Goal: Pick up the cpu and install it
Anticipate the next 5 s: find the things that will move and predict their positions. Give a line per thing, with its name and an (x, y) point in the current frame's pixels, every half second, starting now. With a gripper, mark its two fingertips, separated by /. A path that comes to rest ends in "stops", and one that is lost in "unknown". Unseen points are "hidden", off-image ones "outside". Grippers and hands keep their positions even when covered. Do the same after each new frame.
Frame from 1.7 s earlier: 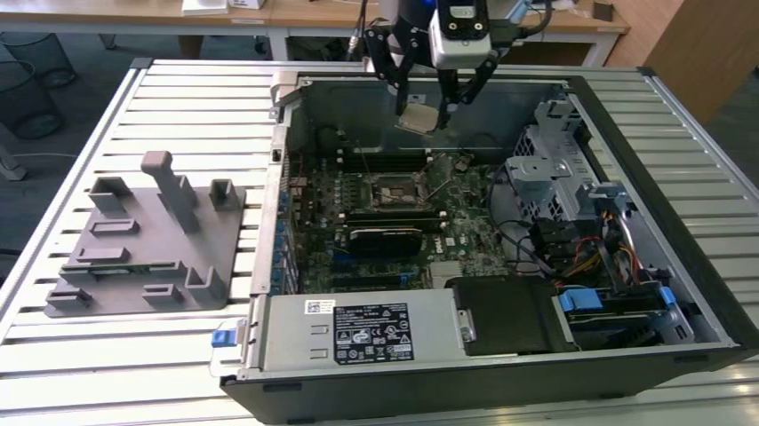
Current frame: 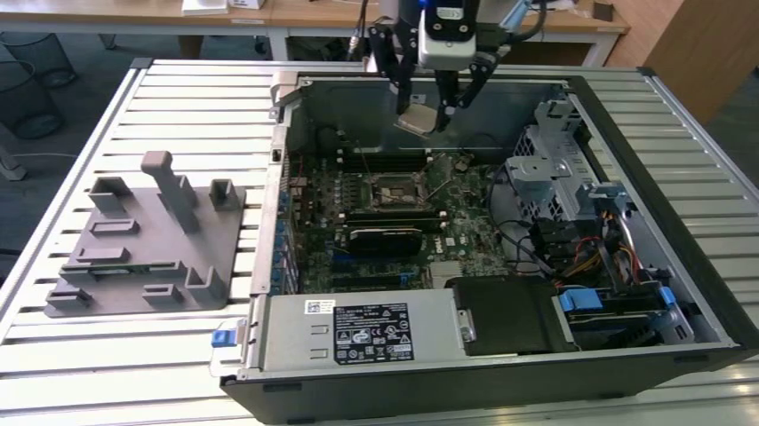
gripper: (436, 134)/(404, 121) (435, 136)/(405, 121) (435, 138)/(406, 121) (435, 138)/(408, 121) (434, 139)/(409, 121) (433, 141)/(410, 122) (432, 144)/(411, 123) (430, 146)/(412, 125) stops

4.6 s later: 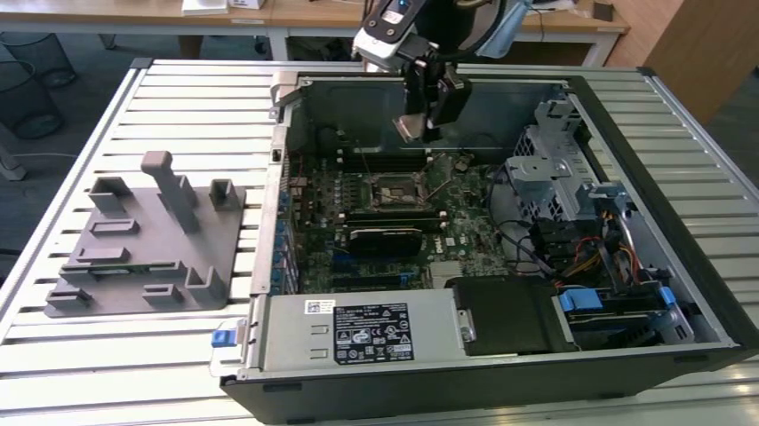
silver CPU chip: (415, 127) (415, 127) (415, 129) (415, 130) (415, 131) (414, 134) (413, 137) (412, 139) (411, 142) (410, 146) (409, 150)
gripper: (427, 147)/(413, 125) (425, 148)/(413, 126) (423, 152)/(414, 129) (421, 154)/(415, 131) (420, 152)/(414, 129) (420, 152)/(414, 129) (418, 155)/(413, 133) (417, 160)/(412, 138) (417, 163)/(410, 141) (415, 165)/(409, 143) (414, 169)/(408, 147)

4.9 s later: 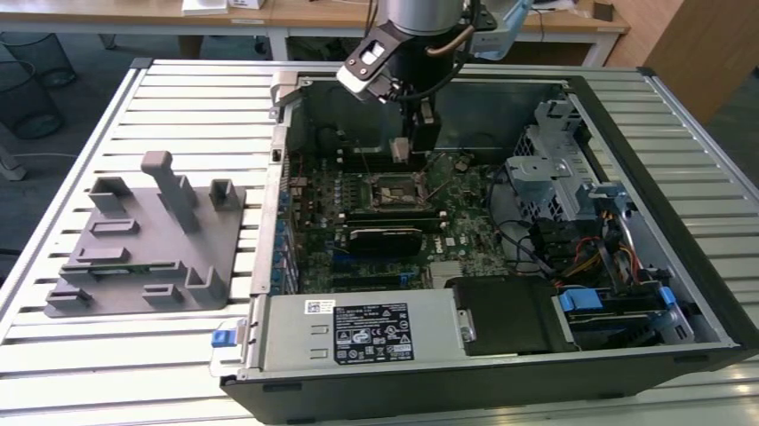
silver CPU chip: (409, 149) (408, 152) (407, 153) (405, 156) (405, 159) (404, 162) (403, 164) (402, 167) (401, 169) stops
gripper: (414, 168)/(408, 146) (413, 172)/(408, 150) (413, 173)/(407, 151) (411, 175)/(406, 153) (410, 178)/(405, 156) (409, 181)/(404, 159) (408, 184)/(403, 163) (406, 187)/(402, 166) stops

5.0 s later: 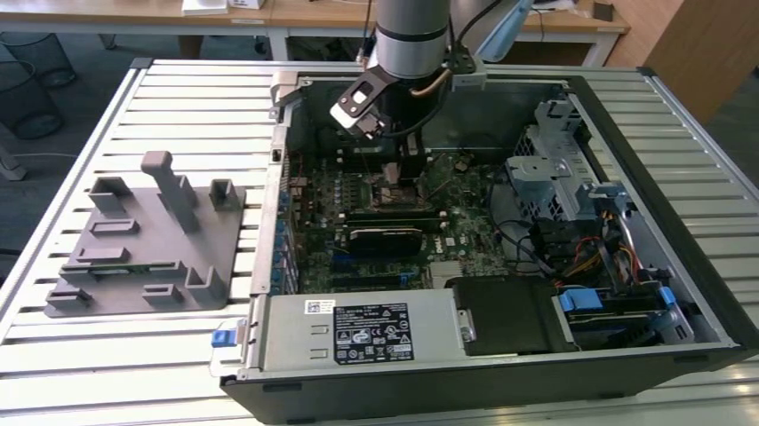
silver CPU chip: (400, 173) (398, 175) (398, 178) (398, 180) (398, 181) (398, 182) stops
gripper: (404, 192)/(400, 171) (403, 195)/(399, 174) (402, 197)/(398, 176) (402, 199)/(398, 178) (401, 201)/(398, 180) (401, 203)/(398, 182) stops

